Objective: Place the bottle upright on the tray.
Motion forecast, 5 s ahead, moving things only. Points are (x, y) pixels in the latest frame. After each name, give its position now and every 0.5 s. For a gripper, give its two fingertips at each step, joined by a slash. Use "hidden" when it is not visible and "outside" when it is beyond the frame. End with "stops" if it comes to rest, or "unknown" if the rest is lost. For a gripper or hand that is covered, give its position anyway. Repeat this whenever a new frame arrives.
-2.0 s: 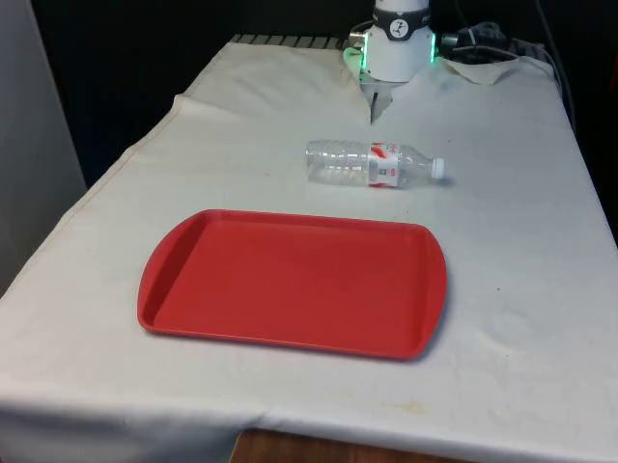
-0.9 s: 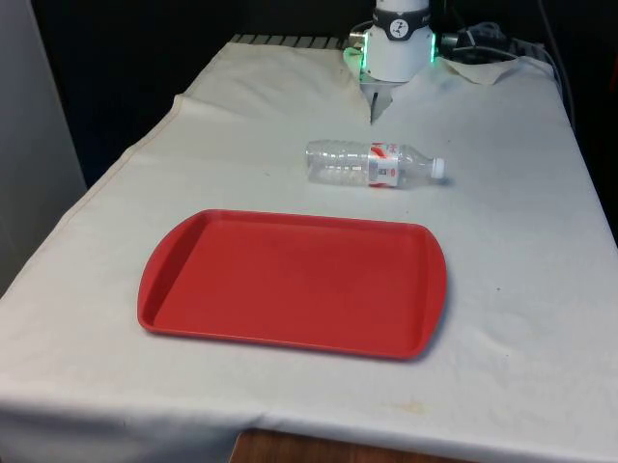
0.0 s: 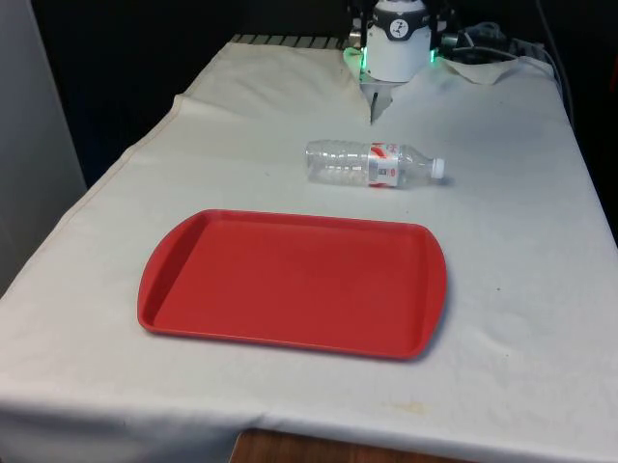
black two-finger gripper: (363, 47)/(433, 50) (348, 77)/(414, 81) (346, 78)/(410, 80) (349, 80)/(411, 81) (348, 96)/(409, 98) (346, 110)/(406, 112) (346, 113)/(406, 114) (346, 118)/(405, 117) (346, 122)/(405, 119) (346, 120)/(404, 116) (346, 118)/(403, 112)

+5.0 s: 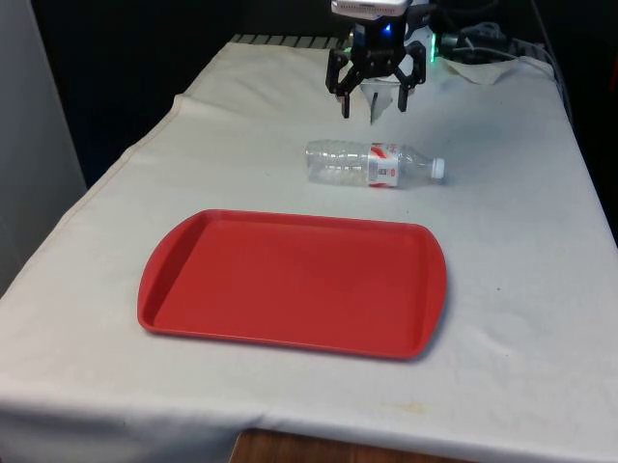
black two-finger gripper: (346, 118)/(403, 112) (345, 122)/(401, 114) (346, 123)/(400, 113) (346, 123)/(400, 113) (350, 123)/(402, 112) (352, 125)/(402, 112) (354, 126)/(401, 111) (357, 127)/(401, 110) (358, 129)/(400, 110) (360, 131)/(398, 112) (361, 134)/(397, 113)

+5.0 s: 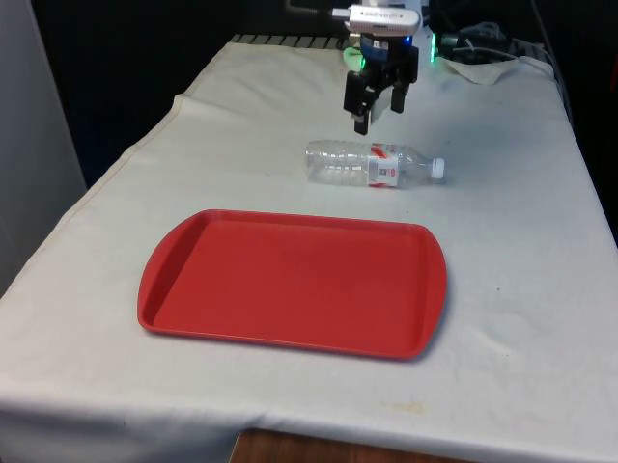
black two-finger gripper: (361, 134)/(397, 113) (363, 137)/(396, 114) (365, 141)/(394, 117) (368, 144)/(394, 118) (370, 144)/(392, 118) (369, 145)/(387, 118) (368, 147)/(383, 120) (368, 149)/(380, 121) (371, 149)/(380, 121) (376, 149)/(382, 122) (382, 148)/(387, 121)

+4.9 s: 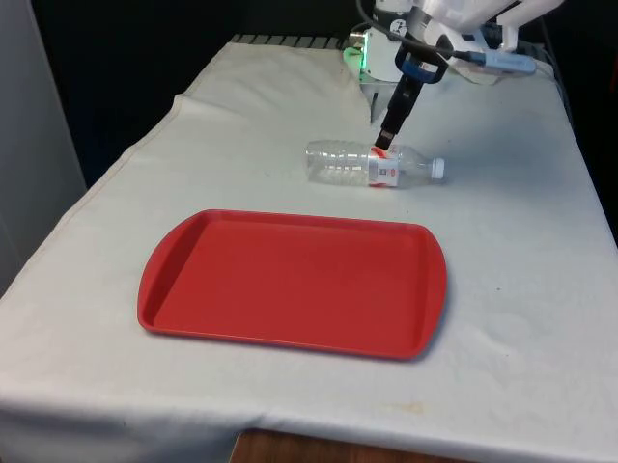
black two-finger gripper: (381, 149)/(386, 122) (386, 149)/(391, 123) (388, 158)/(394, 131) (391, 167)/(397, 139) (387, 170)/(394, 141) (383, 173)/(389, 143) (379, 176)/(385, 145) (372, 176)/(378, 145) (372, 177)/(378, 146) (372, 179)/(378, 149) (371, 181)/(378, 151)

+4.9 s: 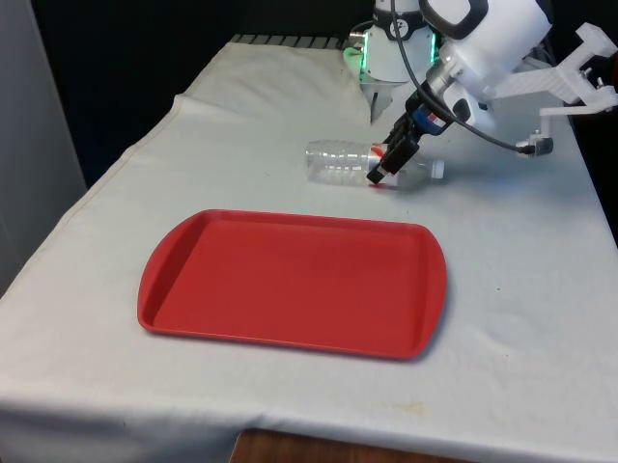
clear plastic water bottle: (371, 164) (371, 164) (371, 158) (369, 143) (368, 127) (369, 112) (372, 99) (376, 85) (381, 73) (385, 68) (386, 67)
black two-finger gripper: (372, 181)/(379, 150) (370, 180)/(377, 152) (372, 171)/(376, 156) (370, 156)/(374, 141) (369, 141)/(373, 126) (371, 126)/(373, 111) (374, 112)/(376, 97) (379, 98)/(380, 84) (383, 86)/(384, 71) (387, 80)/(386, 66) (388, 79)/(386, 65)

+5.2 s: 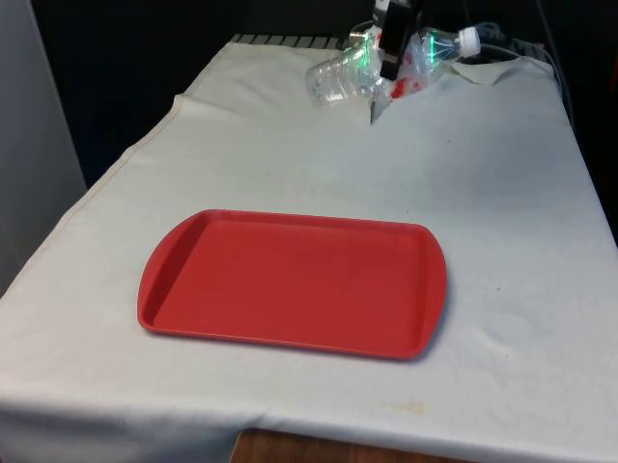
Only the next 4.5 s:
clear plastic water bottle: (386, 67) (387, 71) (387, 75) (390, 79) (394, 82) (398, 85) (398, 90) (398, 95) (399, 97) (400, 91)
black two-finger gripper: (388, 78)/(385, 65) (387, 82)/(384, 68) (386, 86)/(383, 73) (387, 89)/(382, 76) (391, 91)/(383, 78) (394, 93)/(384, 80) (392, 97)/(381, 86) (390, 103)/(379, 92) (388, 106)/(377, 95) (388, 98)/(376, 89)

